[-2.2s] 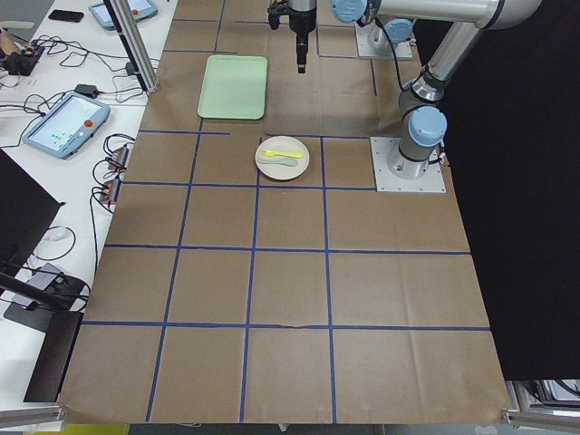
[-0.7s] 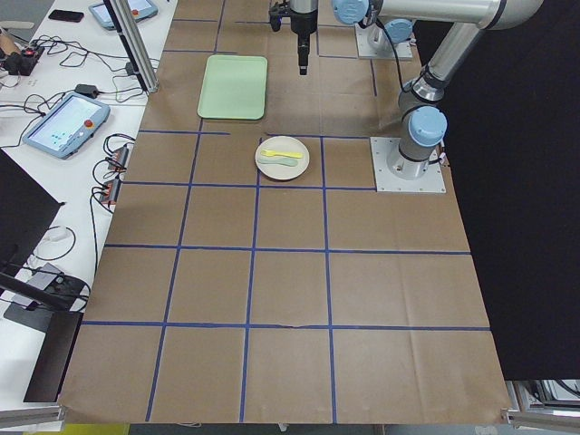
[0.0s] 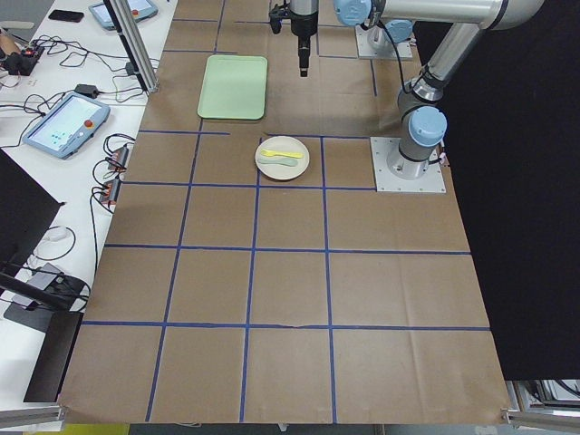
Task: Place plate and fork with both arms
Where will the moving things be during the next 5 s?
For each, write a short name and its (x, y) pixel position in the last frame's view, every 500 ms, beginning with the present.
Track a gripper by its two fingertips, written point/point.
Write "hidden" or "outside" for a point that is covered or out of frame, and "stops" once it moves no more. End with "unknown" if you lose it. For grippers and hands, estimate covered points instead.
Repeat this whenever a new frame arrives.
robot's left gripper: (303, 77)/(303, 60) (310, 96)/(307, 78) (307, 119)/(302, 100) (305, 139)/(298, 120) (291, 151)/(286, 131) (270, 172)/(271, 150) (274, 181)/(275, 159) (274, 180)/(276, 160) (276, 186)/(278, 166) (279, 185)/(281, 170) (281, 186)/(282, 173)

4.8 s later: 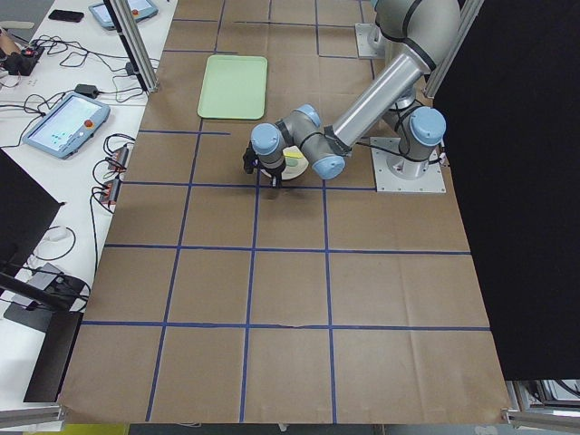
white round plate: (282, 158) (280, 156) (278, 155) (273, 140) (264, 113) (255, 95) (246, 91) (236, 87) (230, 84) stops
yellow plastic fork: (282, 154) (280, 152) (278, 150) (273, 135) (264, 109) (255, 91) (246, 88) (237, 84) (231, 82) stops
pale green spoon: (279, 161) (277, 160) (275, 158) hidden hidden hidden hidden hidden hidden hidden (228, 87)
robot's left gripper: (280, 185)/(281, 171) (281, 184)/(281, 177) (280, 179)/(280, 178) (273, 167)/(273, 166) (267, 136)/(267, 135) (251, 109)/(251, 108) (237, 102)/(237, 101) (229, 101)/(229, 100) (227, 102)/(228, 101) (228, 102)/(231, 90) (246, 83)/(251, 65)

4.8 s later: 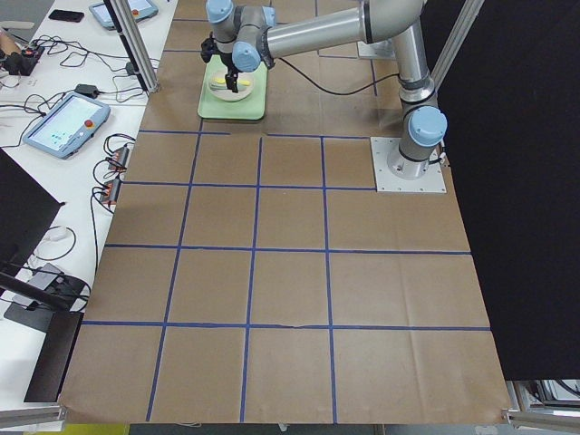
robot's left gripper: (235, 93)/(240, 75) (265, 73)/(269, 56) (287, 75)/(290, 58) (291, 82)/(292, 64) (296, 88)/(297, 70) (285, 77)/(285, 59) (285, 74)/(285, 56) (291, 71)/(292, 53) (285, 70)/(286, 52) stops
robot's right gripper: outside outside (256, 12)/outside (229, 41)/(230, 27) (222, 61)/(223, 48) (231, 70)/(232, 61) (232, 78)/(232, 71) (230, 83)/(231, 76) stops

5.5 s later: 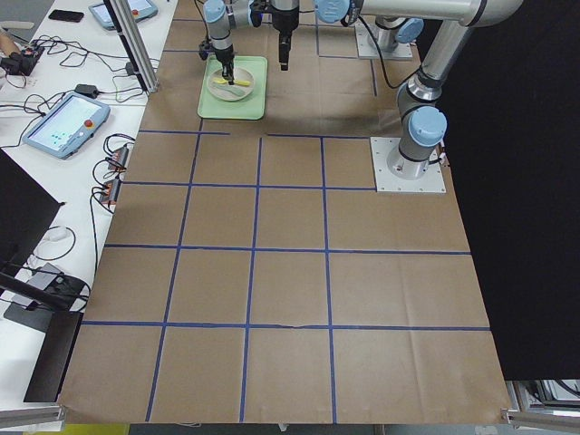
yellow plastic fork: (231, 82) (231, 76) (231, 70) (232, 64) stops
robot's right gripper: (230, 85)/(231, 81) (230, 84)/(230, 81) (229, 77)/(230, 75) (232, 67)/(232, 64) (235, 60)/(236, 58) (235, 65)/(235, 63) (233, 66)/(234, 63) (231, 62)/(234, 50) (241, 38)/(242, 24) (266, 8)/outside outside

